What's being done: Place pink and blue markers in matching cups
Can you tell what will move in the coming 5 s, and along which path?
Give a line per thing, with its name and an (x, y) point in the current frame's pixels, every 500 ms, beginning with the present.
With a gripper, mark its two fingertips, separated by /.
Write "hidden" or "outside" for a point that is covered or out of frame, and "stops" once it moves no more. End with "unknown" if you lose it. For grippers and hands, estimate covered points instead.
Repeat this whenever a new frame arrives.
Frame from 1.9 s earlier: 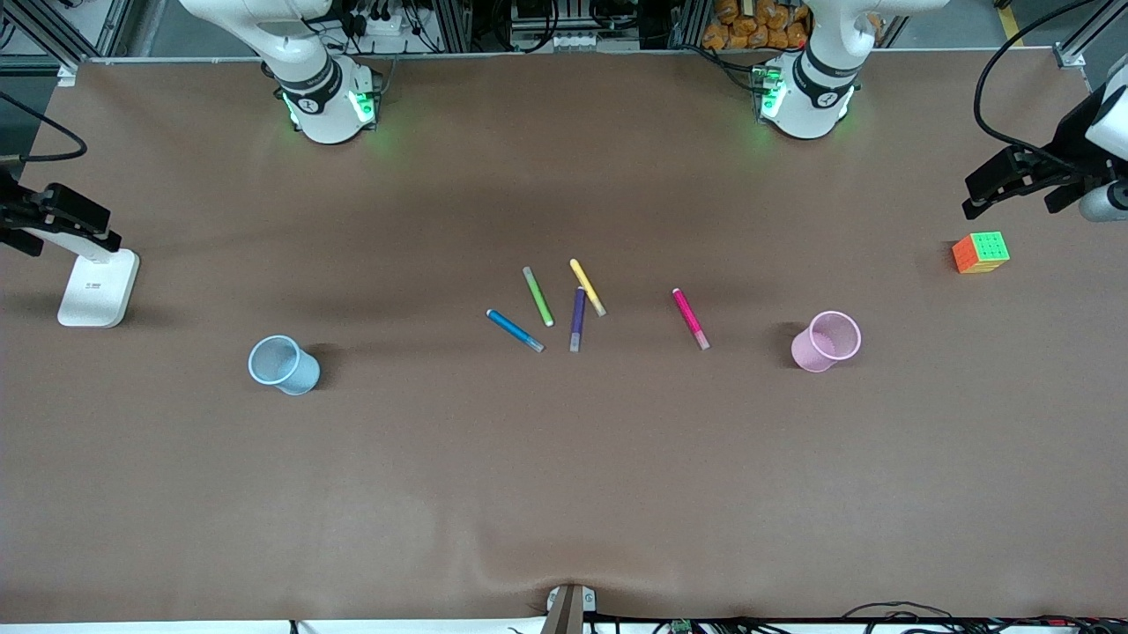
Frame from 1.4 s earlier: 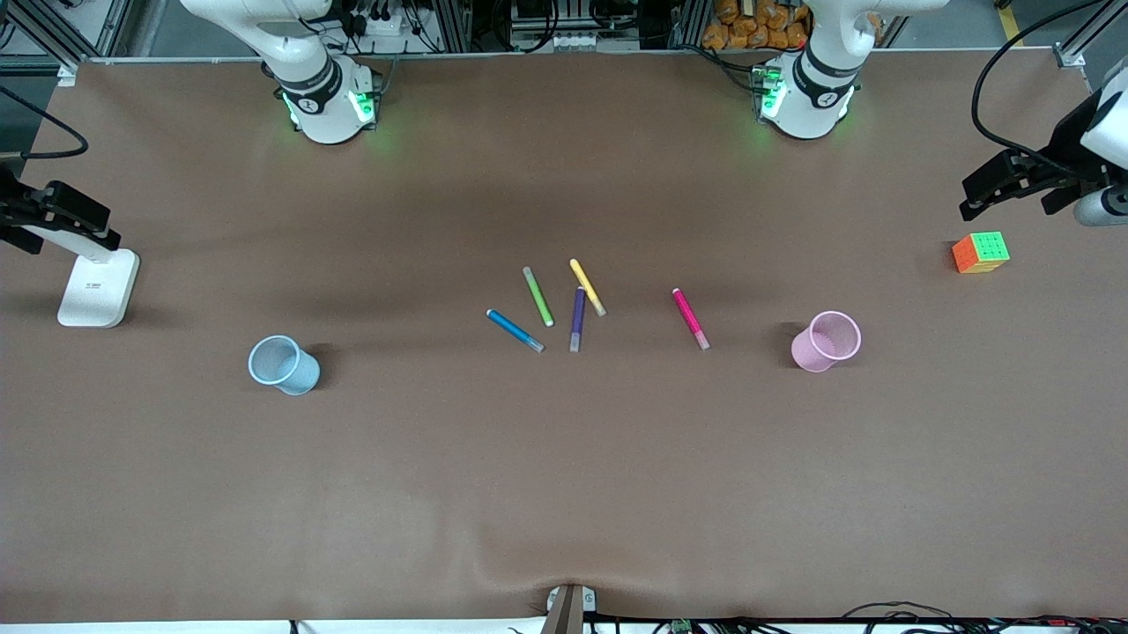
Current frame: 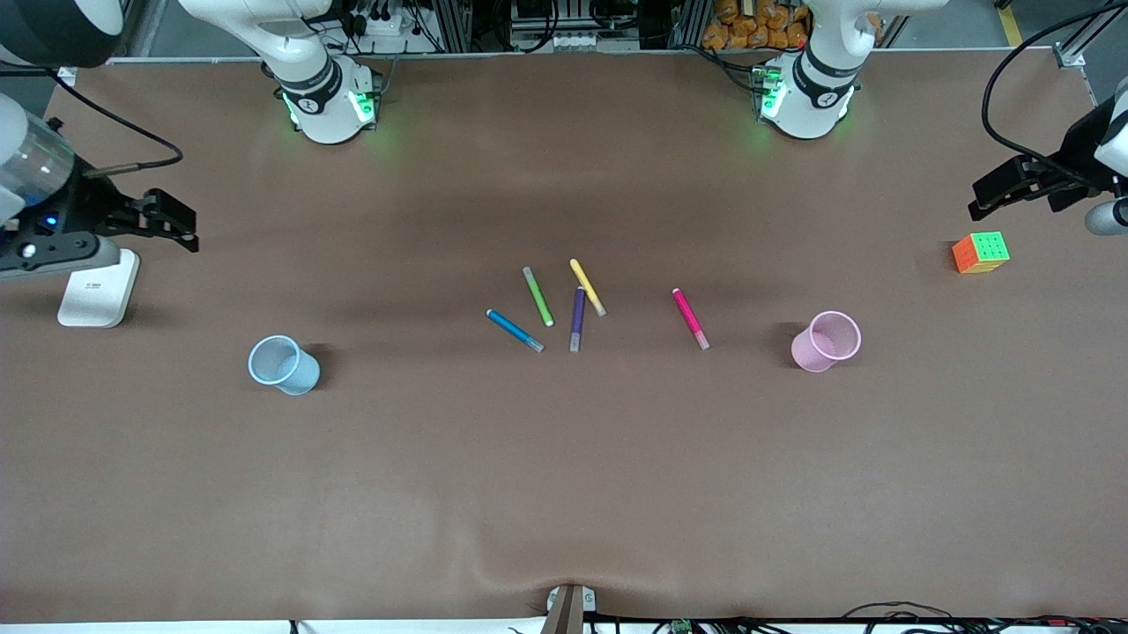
robot's left gripper: (978, 217)/(1052, 208) (976, 218)/(1050, 209) (966, 219)/(1039, 210) (906, 239)/(972, 234) (876, 240)/(938, 237) (860, 250)/(919, 247) (847, 256)/(904, 253) (828, 260)/(881, 257) (796, 266)/(846, 258) (765, 296)/(811, 283) (727, 322)/(770, 304)
robot's right gripper: (126, 258)/(197, 247) (222, 286)/(285, 267) (309, 301)/(365, 275) (377, 325)/(426, 298) (435, 333)/(480, 306) (464, 335)/(505, 310) (483, 337)/(522, 313) (491, 349)/(528, 323) (500, 349)/(533, 325) (510, 346)/(519, 339) (484, 345)/(492, 337)

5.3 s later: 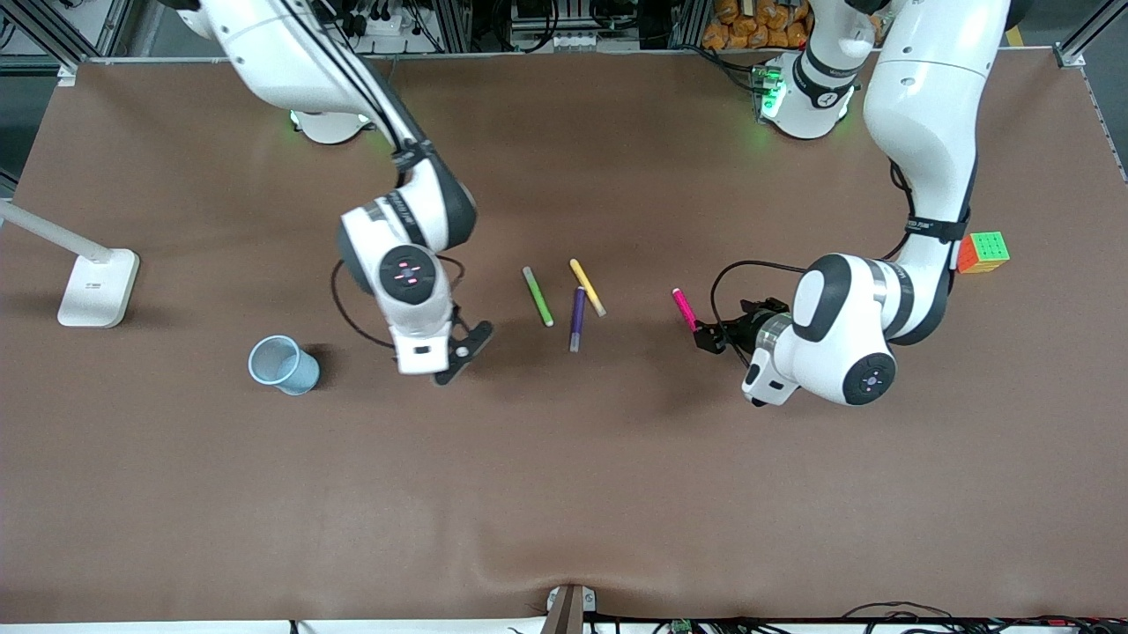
pink marker: (689, 319) (689, 319) (689, 319) (691, 318) (718, 324) (785, 331) (861, 335) (854, 337) (847, 338) (835, 339) (823, 340)
robot's left gripper: (699, 325)/(742, 306) (694, 325)/(731, 308) (687, 328)/(718, 312) (690, 328)/(702, 322) (712, 343)/(719, 339) (796, 337)/(805, 333) (874, 347)/(884, 343) (867, 360)/(876, 358) (850, 345)/(859, 343) (846, 340)/(858, 338) (835, 340)/(880, 331)
robot's right gripper: (428, 350)/(436, 341) (327, 366)/(337, 355) (256, 367)/(266, 355) (225, 363)/(235, 352) (227, 358)/(235, 346) (240, 362)/(247, 350) (254, 364)/(261, 353) (256, 364)/(264, 353) (249, 372)/(265, 349) (236, 380)/(259, 350) (209, 374)/(255, 336)

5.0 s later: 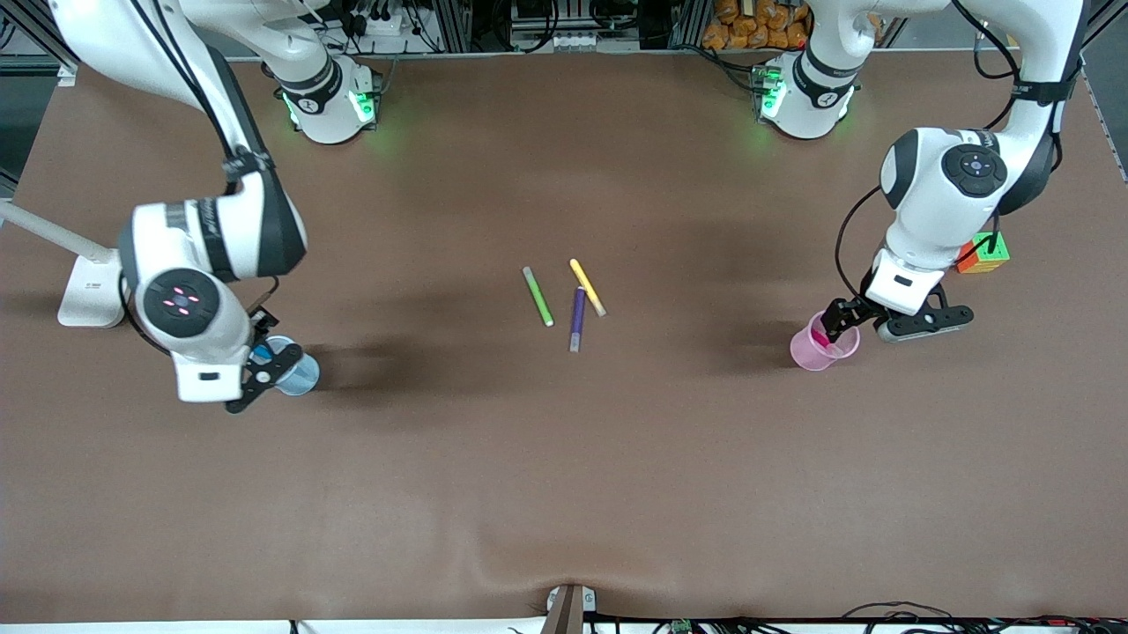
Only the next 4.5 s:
robot's left gripper: (835, 341)/(878, 332) (854, 321)/(910, 308) (872, 297)/(936, 285) (952, 254)/(1027, 240) (990, 221)/(1072, 212) (1003, 200)/(1087, 191) (1001, 195)/(1083, 185) (993, 195)/(1073, 187) (984, 200)/(1064, 192) unknown
robot's right gripper: (212, 375)/(257, 336) (147, 355)/(211, 325) (87, 306)/(162, 280) (62, 292)/(137, 274) (68, 261)/(142, 253) (90, 256)/(162, 249) (74, 253)/(148, 248) stops

